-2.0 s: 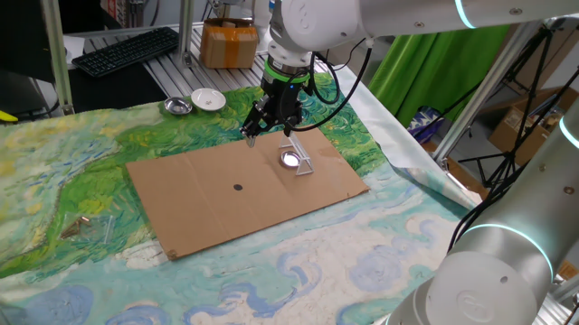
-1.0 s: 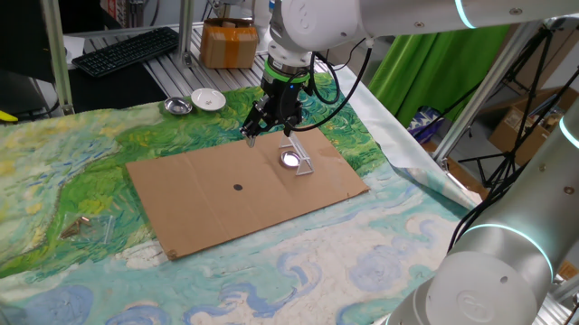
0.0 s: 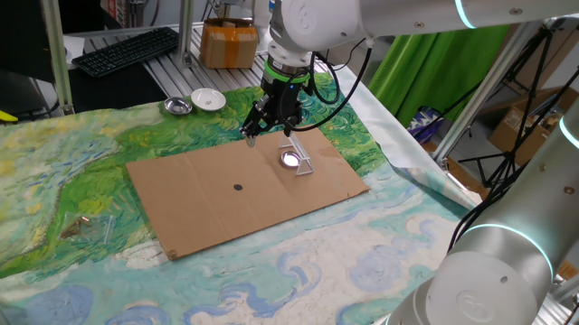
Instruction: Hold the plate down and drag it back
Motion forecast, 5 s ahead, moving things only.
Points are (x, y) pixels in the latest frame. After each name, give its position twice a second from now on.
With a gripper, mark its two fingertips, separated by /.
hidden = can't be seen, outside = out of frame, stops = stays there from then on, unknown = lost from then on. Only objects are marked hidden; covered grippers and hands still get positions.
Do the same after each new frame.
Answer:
gripper: (249, 145)/(284, 135) (250, 145)/(283, 136) (256, 146)/(277, 143) (265, 146)/(265, 146) (264, 148)/(264, 148) (262, 151)/(262, 151) (262, 155)/(262, 155) (265, 160)/(265, 160) (266, 165)/(266, 165) (265, 169)/(265, 169) (262, 167)/(262, 167)

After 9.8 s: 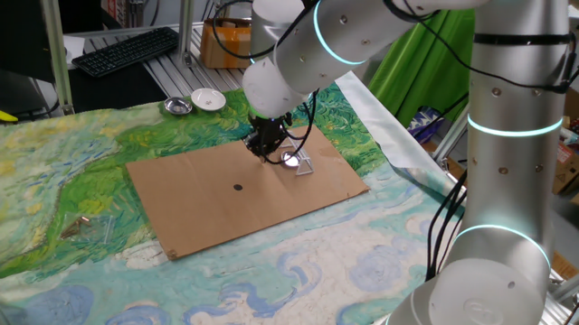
gripper: (263, 158)/(263, 158) (263, 158)/(263, 158) (263, 159)/(263, 159) (262, 159)/(262, 159) (265, 158)/(265, 158) (274, 155)/(274, 155) (278, 155)/(278, 155) (282, 153)/(282, 153) stops

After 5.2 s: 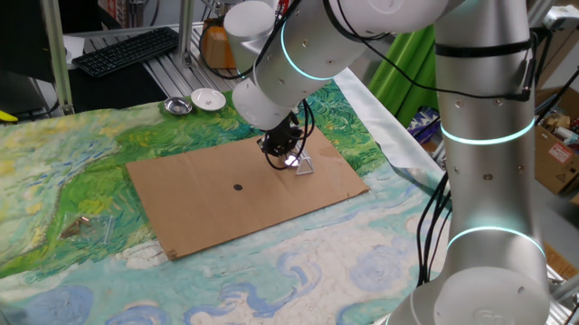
small shiny metal plate: (289, 160) (289, 160) (289, 160) (289, 160) (289, 160) (289, 161) (288, 161) (285, 163) (282, 165) (278, 167) (273, 170)
gripper: (286, 155)/(286, 155) (286, 155)/(286, 155) (286, 155)/(286, 155) (286, 156)/(286, 156) (286, 156)/(286, 156) (285, 158)/(285, 158) (284, 159)/(284, 159) (280, 161)/(280, 161) (278, 164)/(278, 164) (273, 167)/(273, 167) (266, 168)/(266, 168)

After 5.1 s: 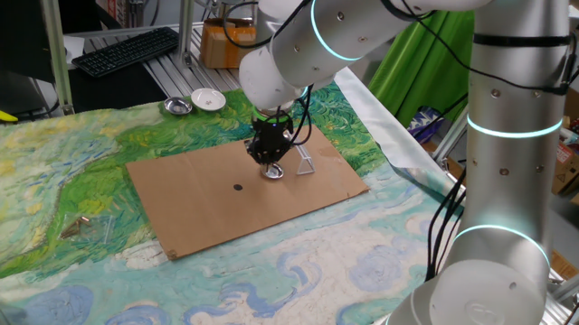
small shiny metal plate: (271, 171) (269, 171) (267, 172) (267, 172) (267, 172) (267, 172) (266, 172) (266, 172) (263, 173) (258, 175) (252, 178)
gripper: (264, 169)/(264, 169) (262, 169)/(262, 169) (262, 169)/(262, 169) (261, 169)/(261, 169) (262, 169)/(262, 169) (262, 169)/(262, 169) (261, 169)/(261, 169) (260, 170)/(260, 170) (257, 172)/(257, 172) (250, 177)/(250, 177) (244, 180)/(244, 180)

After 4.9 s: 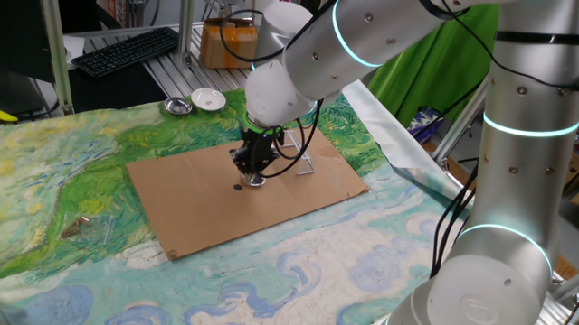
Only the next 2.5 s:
small shiny metal plate: (253, 178) (246, 181) (241, 183) stops
gripper: (248, 178)/(248, 178) (242, 181)/(242, 181) (234, 182)/(234, 182) (232, 182)/(232, 182) (237, 177)/(237, 177) (246, 169)/(246, 169)

